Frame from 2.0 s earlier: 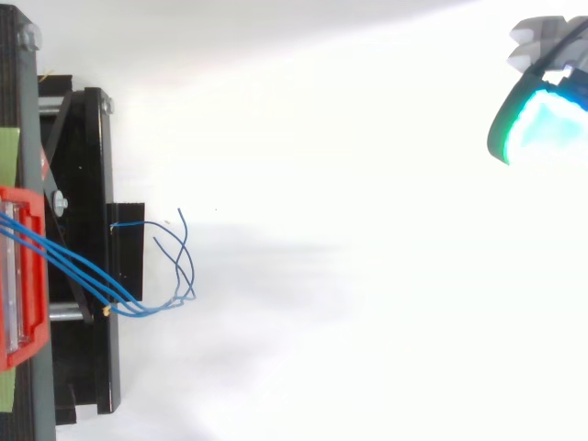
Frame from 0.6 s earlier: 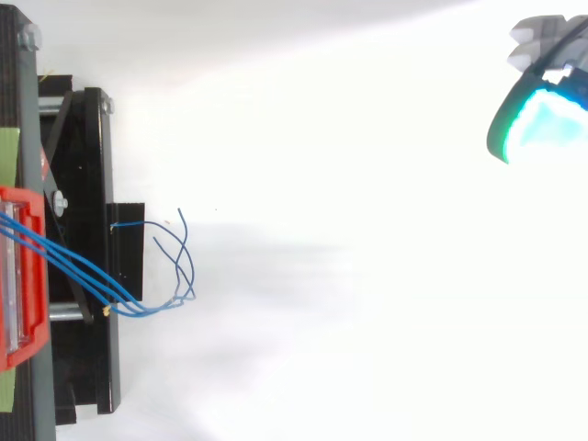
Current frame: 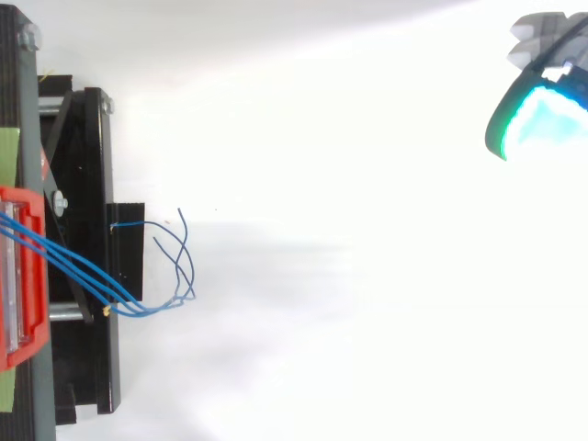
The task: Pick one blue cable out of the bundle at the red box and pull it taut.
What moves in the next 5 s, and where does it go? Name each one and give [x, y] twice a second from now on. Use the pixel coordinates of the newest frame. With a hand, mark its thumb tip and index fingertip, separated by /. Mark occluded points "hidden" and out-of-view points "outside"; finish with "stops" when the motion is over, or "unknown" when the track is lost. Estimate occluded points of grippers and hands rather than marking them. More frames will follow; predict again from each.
five-fingered robot hand: [586, 248]/[523, 164] [583, 244]/[486, 162] [579, 241]/[450, 160] [488, 284]/[362, 204] [421, 319]/[306, 228] [306, 337]/[217, 265] [261, 356]/[176, 283] [231, 344]/[160, 275] [195, 362]/[141, 305] [193, 347]/[165, 304] [187, 334]/[165, 305]

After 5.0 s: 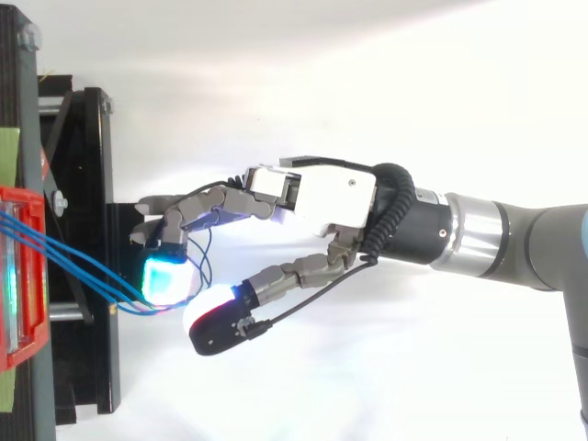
blue cable with yellow tag: [123, 309] [127, 307] [134, 305] [145, 304] [163, 308] [167, 310] stops
blue cable: [132, 290] [137, 278] [143, 276] [151, 276] [164, 283] [168, 284] stops
blue cable: [141, 310] [145, 303] [149, 304] [155, 305] [166, 307] [171, 308] stops
five-fingered robot hand: [187, 334]/[165, 305] [186, 320]/[168, 303] [191, 326]/[174, 311] [201, 333]/[184, 317] [221, 341]/[204, 320] [226, 347]/[211, 323] [228, 349]/[213, 325] [235, 360]/[217, 330] [236, 358]/[223, 329] [251, 369]/[225, 330] [230, 352]/[223, 329]

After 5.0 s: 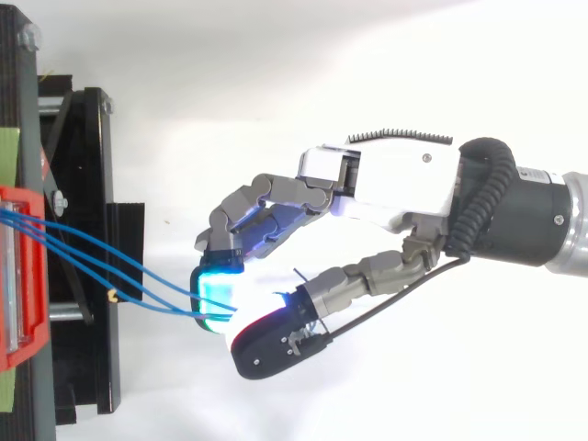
blue cable with yellow tag: [170, 312] [170, 316] [168, 321] [167, 322] [167, 322] [168, 323] [169, 322] [169, 323] [169, 324] [170, 322] [171, 320]
blue cable: [170, 287] [169, 287] [167, 290] [166, 293] [166, 295] [166, 292] [167, 289] [168, 291] [168, 293] [167, 298] [166, 302]
five-fingered robot hand: [230, 352]/[223, 329] [235, 360]/[223, 330] [239, 362]/[222, 331] [244, 369]/[216, 331] [236, 363]/[215, 331] [234, 357]/[218, 330] [242, 366]/[224, 336] [240, 365]/[226, 336] [237, 364]/[228, 335] [238, 361]/[230, 335] [239, 358]/[233, 335]

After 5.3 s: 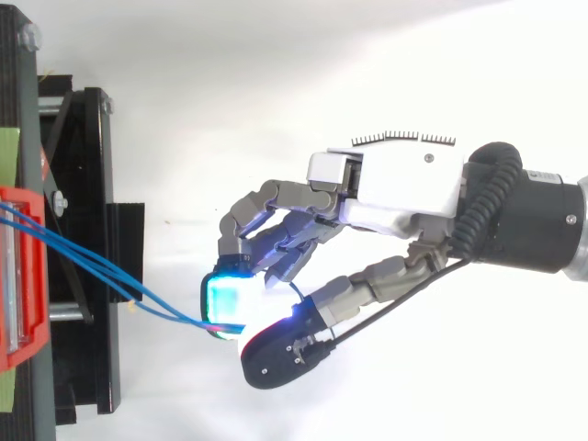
blue cable with yellow tag: [172, 319] [172, 318] [171, 319] [168, 320] [167, 319] [167, 315] [165, 307] [165, 306] [166, 287] [167, 275] [167, 275]
blue cable: [165, 305] [165, 305] [158, 308] [140, 316] [136, 313] [131, 309] [122, 310] [123, 309] [119, 303] stops
blue cable: [170, 310] [170, 310] [165, 315] [154, 329] [150, 328] [145, 325] [133, 326] [134, 325] [130, 320] stops
five-fingered robot hand: [240, 356]/[234, 335] [243, 358]/[235, 334] [247, 360]/[233, 333] [254, 365]/[227, 333] [255, 370]/[231, 334] [253, 373]/[238, 336] [248, 368]/[243, 336] [245, 365]/[240, 336] [230, 333]/[232, 330] [222, 316]/[229, 327] [224, 314]/[229, 325]

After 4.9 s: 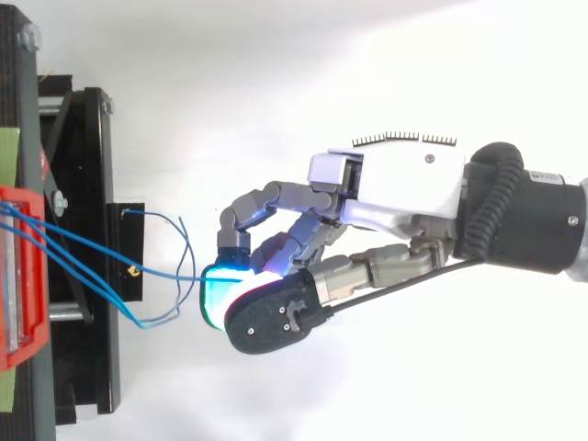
blue cable with yellow tag: [167, 276] [167, 271] [161, 261] [159, 259] [163, 266] [166, 266] [169, 263] [173, 268] [178, 274] stops
five-fingered robot hand: [225, 322]/[229, 327] [220, 285]/[228, 314] [212, 274]/[219, 283] [207, 276]/[213, 270] [212, 294]/[216, 280] [223, 304]/[226, 284] [226, 306]/[232, 285] [235, 317]/[243, 296] [252, 329]/[257, 305] stops

